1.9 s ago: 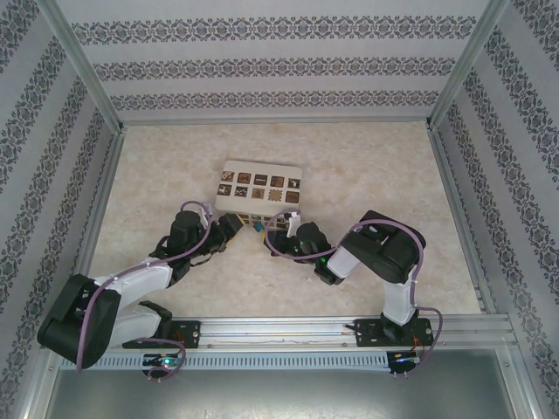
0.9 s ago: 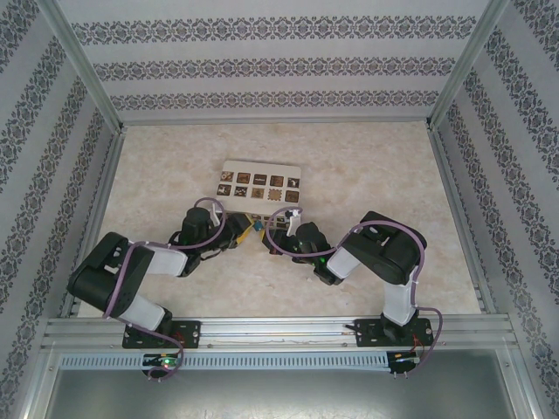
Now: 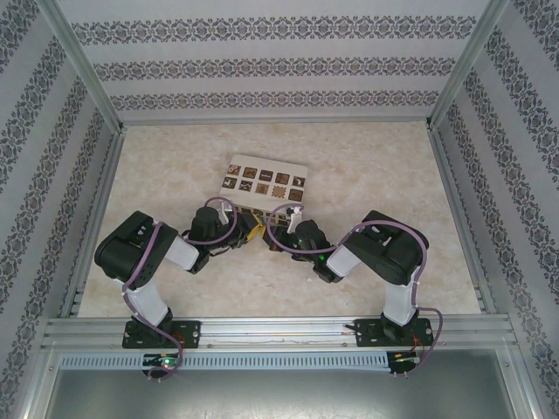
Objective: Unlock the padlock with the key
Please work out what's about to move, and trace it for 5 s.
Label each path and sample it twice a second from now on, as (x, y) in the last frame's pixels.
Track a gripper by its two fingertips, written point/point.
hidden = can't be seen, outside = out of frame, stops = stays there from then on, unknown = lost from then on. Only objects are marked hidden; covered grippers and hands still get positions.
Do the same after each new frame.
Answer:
robot's right gripper: (262, 230)/(262, 230) (263, 230)/(263, 230) (271, 233)/(276, 234) (276, 233)/(286, 227) (278, 238)/(286, 223) (272, 235)/(274, 223) (268, 232)/(270, 223) (266, 228)/(267, 224) (266, 225)/(267, 222) stops

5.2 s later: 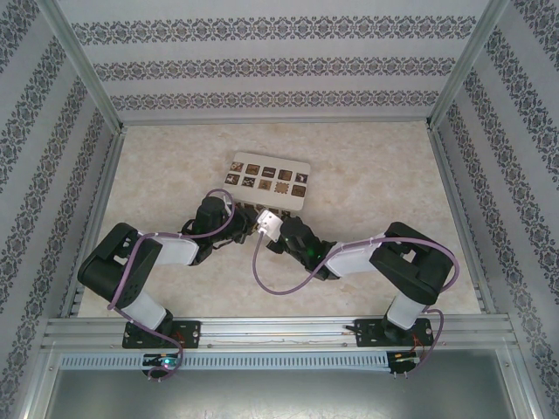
beige patterned box: (266, 187) (267, 189) (273, 195) (278, 198) (280, 199) (280, 199) (280, 199) (280, 199) (279, 199) (272, 196) (268, 195)
small blue padlock: hidden (266, 216) (281, 222) (289, 227) (292, 229) (287, 230) (279, 230) (279, 230) (280, 229) (281, 226) (281, 224)
small silver key: hidden hidden (289, 230) (294, 234) (297, 237) (287, 236) (273, 234) (273, 234) (274, 234) stops
robot's left gripper: (262, 218)/(263, 217) (259, 219)/(262, 212) (237, 208)/(245, 201) (221, 208)/(232, 202) (221, 208)/(232, 202) (220, 209)/(232, 204) (211, 205)/(230, 198) (219, 205)/(238, 197) (234, 212)/(248, 204) (235, 216)/(247, 210) (233, 219)/(244, 213)
robot's right gripper: (267, 221)/(267, 221) (272, 225)/(272, 225) (285, 228)/(285, 228) (294, 233)/(294, 233) (298, 236)/(298, 236) (298, 237)/(302, 239) (311, 225)/(324, 230) (313, 224)/(331, 232) (298, 212)/(315, 220) (294, 202)/(311, 209) (290, 194)/(306, 201)

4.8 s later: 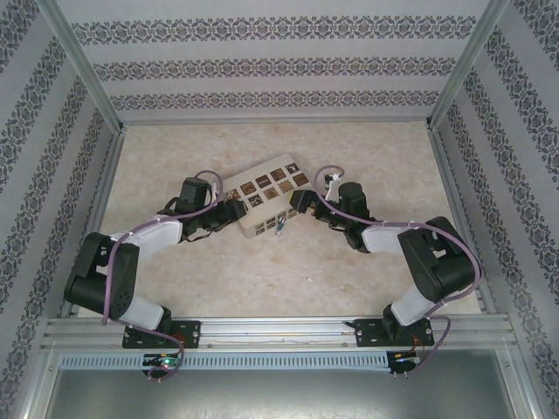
robot's left gripper: (234, 219)/(245, 213) (227, 219)/(240, 212) (222, 202)/(235, 197) (243, 195)/(254, 191) (263, 197)/(273, 194) (269, 201)/(279, 199) stops
robot's right gripper: (291, 195)/(307, 202) (296, 195)/(312, 201) (305, 202)/(320, 207) (306, 205)/(321, 210) (306, 205)/(321, 210) (306, 205)/(321, 210) (304, 209)/(319, 215) (296, 210)/(310, 215) (282, 218)/(295, 220) (277, 215)/(289, 216) (273, 216)/(284, 216)

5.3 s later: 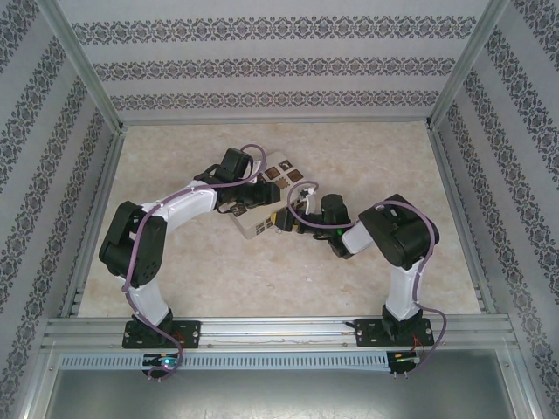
small blue padlock: (280, 223) (280, 224) (280, 224) (280, 225) (281, 225) (281, 224) (281, 222) (282, 217) (286, 212) (287, 212) (294, 213)
small silver key: (279, 231) (279, 232) (279, 232) (278, 233) (277, 233) (277, 233) (277, 229) (279, 224) (283, 218) (284, 218) (291, 219)
robot's right gripper: (272, 216)/(282, 217) (273, 218)/(280, 218) (276, 218)/(281, 218) (279, 219)/(282, 219) (282, 220)/(283, 220) (283, 219)/(283, 219) (284, 215)/(284, 215) (285, 211)/(285, 211) (291, 205)/(291, 205) (292, 205)/(292, 205) (300, 208)/(300, 208)

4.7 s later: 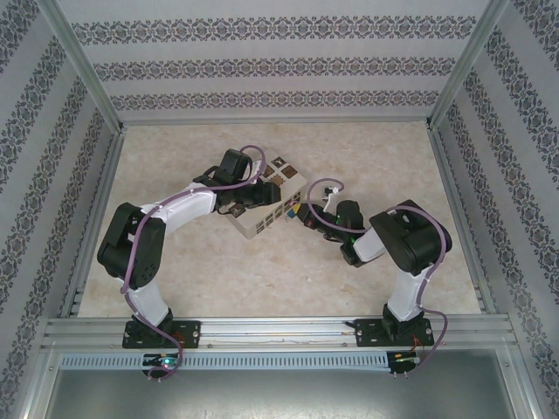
small blue padlock: (290, 213) (297, 213) (308, 217) (310, 234) (312, 249) (311, 260) (309, 271) (301, 270) (297, 270) stops
small silver key: (287, 219) (293, 219) (306, 225) (309, 243) (312, 259) (312, 270) (310, 282) (301, 280) stops
robot's left gripper: (270, 201)/(280, 198) (254, 190)/(267, 188) (218, 185)/(240, 191) (199, 196)/(228, 216) (210, 214)/(233, 239) stops
robot's right gripper: (296, 206)/(296, 206) (302, 206)/(302, 206) (312, 211)/(312, 211) (310, 231)/(310, 231) (312, 243)/(312, 243) (311, 255)/(311, 255) (307, 266)/(307, 266) (298, 265)/(298, 265) (294, 265)/(294, 265) stops

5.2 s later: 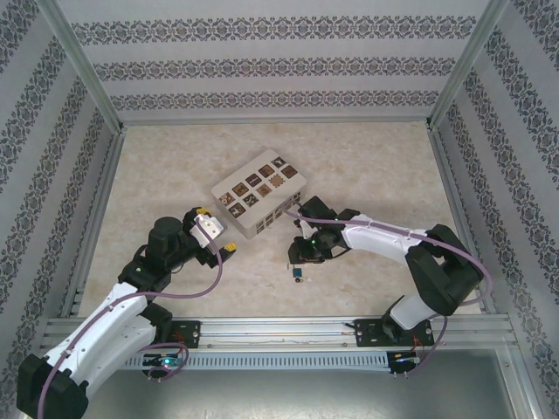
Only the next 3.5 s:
robot's left gripper: (212, 215)/(233, 242) (210, 215)/(231, 241) (206, 213)/(229, 239) (188, 208)/(217, 225) (168, 210)/(201, 215) (156, 212)/(189, 212) (163, 205)/(195, 206) (171, 202)/(201, 205)
robot's right gripper: (293, 261)/(301, 261) (311, 231)/(325, 231) (346, 205)/(364, 208) (361, 200)/(387, 205) (363, 202)/(393, 204) (365, 201)/(395, 203) (358, 199)/(388, 198) (363, 193)/(392, 192)

